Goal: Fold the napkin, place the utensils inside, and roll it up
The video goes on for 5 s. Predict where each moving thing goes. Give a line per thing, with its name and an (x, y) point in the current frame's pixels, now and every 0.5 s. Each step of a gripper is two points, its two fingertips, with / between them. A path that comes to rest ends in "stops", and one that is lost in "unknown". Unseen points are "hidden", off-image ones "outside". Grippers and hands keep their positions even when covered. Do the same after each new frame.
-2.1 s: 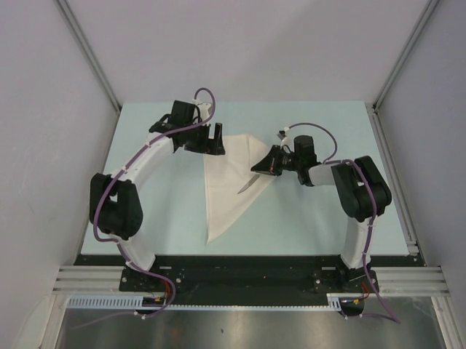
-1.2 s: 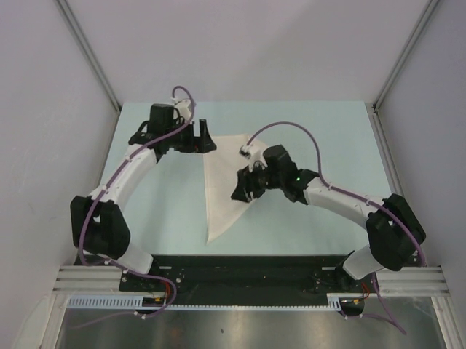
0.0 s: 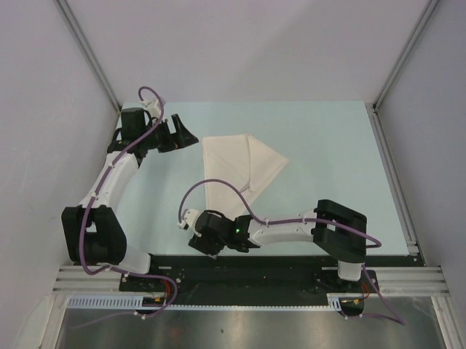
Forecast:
white cloth napkin: (236, 174) (236, 174) (236, 174) (238, 171) (243, 163) stops
robot's left gripper: (181, 144)/(197, 140) (182, 143)/(197, 139) (180, 143)/(195, 138) (178, 143)/(193, 137) (180, 146)/(194, 140) (180, 147)/(194, 141) (183, 154)/(198, 148) (193, 165)/(209, 159) stops
robot's right gripper: (205, 249)/(212, 233) (208, 249)/(214, 235) (211, 240)/(212, 239) (227, 194)/(227, 194) (269, 155)/(269, 155) (275, 159)/(275, 159) (278, 158)/(287, 159) (276, 156)/(286, 156) (274, 156)/(281, 155) (277, 160)/(277, 160) (281, 152)/(281, 152)

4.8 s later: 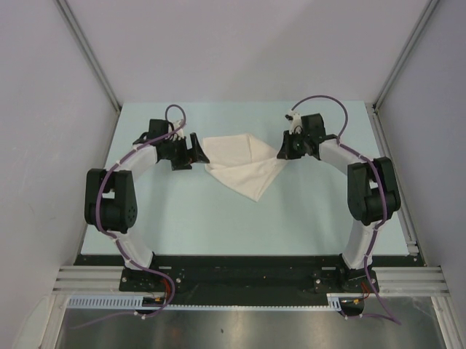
white cloth napkin: (243, 163) (245, 162) (245, 162) (245, 162) (245, 162) (245, 162) (250, 170) (254, 176) stops
robot's left gripper: (193, 167)/(209, 162) (193, 168)/(209, 162) (196, 172)/(212, 167) (198, 175)/(212, 171) (199, 175)/(212, 170) (199, 173)/(213, 169) (204, 183)/(216, 177) (216, 202)/(227, 196) (216, 201)/(221, 198) (220, 201)/(222, 200) (223, 198)/(223, 198)
robot's right gripper: (279, 156)/(279, 156) (284, 150)/(284, 150) (286, 153)/(286, 153) (282, 152)/(293, 153) (281, 155)/(291, 156) (287, 158)/(287, 158) (291, 186)/(291, 186) (276, 205)/(286, 212) (276, 195)/(288, 199) (254, 187)/(267, 185) (226, 204)/(236, 194)

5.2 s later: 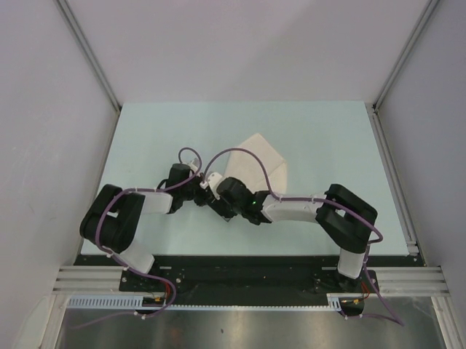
robot's left gripper: (223, 197)/(223, 197) (222, 197)/(222, 197) (221, 197)/(221, 197) (220, 196)/(220, 196) (219, 196)/(221, 194) (205, 193)/(215, 187) (200, 192)/(215, 191) (210, 197)/(225, 200) (215, 192)/(225, 194) (221, 193)/(221, 193) (219, 193)/(219, 193)
robot's right gripper: (221, 210)/(230, 197) (222, 205)/(231, 193) (227, 202)/(235, 191) (236, 203)/(245, 194) (243, 203)/(245, 201) (242, 205)/(242, 205) (238, 206)/(238, 206) (239, 206)/(239, 206) (239, 206)/(239, 206) (239, 205)/(240, 205) (242, 202)/(253, 195)

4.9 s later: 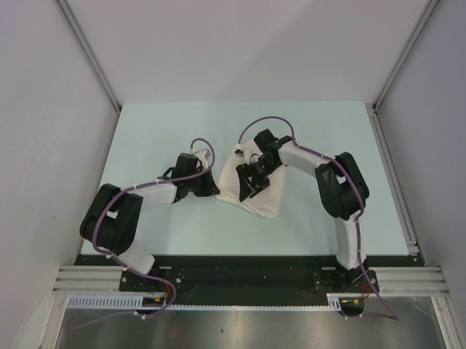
robot's left gripper: (219, 191)/(219, 191) (219, 193)/(219, 193) (219, 193)/(219, 193) (210, 188)/(221, 186) (200, 189)/(216, 188) (205, 189)/(221, 191) (212, 192)/(224, 194) (219, 195)/(219, 195) stops
robot's right gripper: (240, 201)/(249, 197) (235, 216)/(247, 198) (242, 206)/(252, 191) (241, 207)/(241, 207) (237, 212)/(237, 212) (240, 209)/(240, 209) (240, 210)/(240, 210) (241, 209)/(241, 209) (240, 204)/(244, 204) (243, 205)/(255, 193) (242, 212)/(253, 196)

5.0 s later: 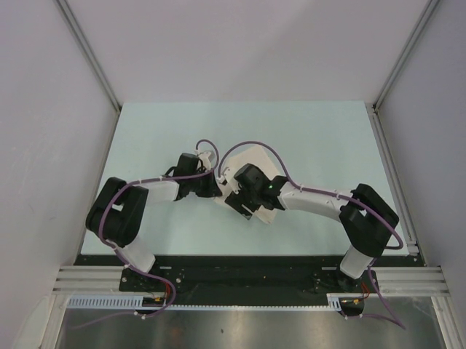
robot's left gripper: (221, 194)/(221, 194) (221, 193)/(221, 193) (221, 193)/(221, 193) (208, 184)/(222, 184) (211, 193)/(223, 193) (218, 193)/(222, 193) stops
robot's right gripper: (242, 211)/(252, 195) (250, 214)/(255, 206) (253, 215)/(253, 215) (250, 223)/(250, 223) (250, 220)/(250, 220) (250, 219)/(250, 219) (249, 209)/(252, 210) (240, 208)/(245, 205) (252, 228)/(259, 227) (260, 226)/(267, 226) (234, 205)/(241, 200)

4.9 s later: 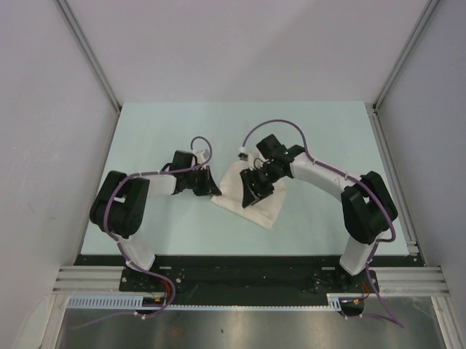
robot's left gripper: (221, 193)/(221, 193) (221, 193)/(221, 193) (222, 193)/(222, 193) (222, 193)/(222, 193) (205, 183)/(217, 180) (209, 201)/(220, 198) (217, 203)/(219, 202) (218, 204)/(218, 204) (219, 204)/(219, 204) (220, 204)/(220, 204) (219, 203)/(223, 201)
robot's right gripper: (243, 207)/(250, 204) (227, 214)/(234, 205) (232, 211)/(238, 202) (237, 205)/(240, 202) (236, 219)/(237, 218) (236, 221)/(237, 220) (236, 220)/(237, 220) (237, 206)/(241, 205) (237, 224)/(245, 210) (241, 225)/(249, 210) (242, 218)/(244, 214)

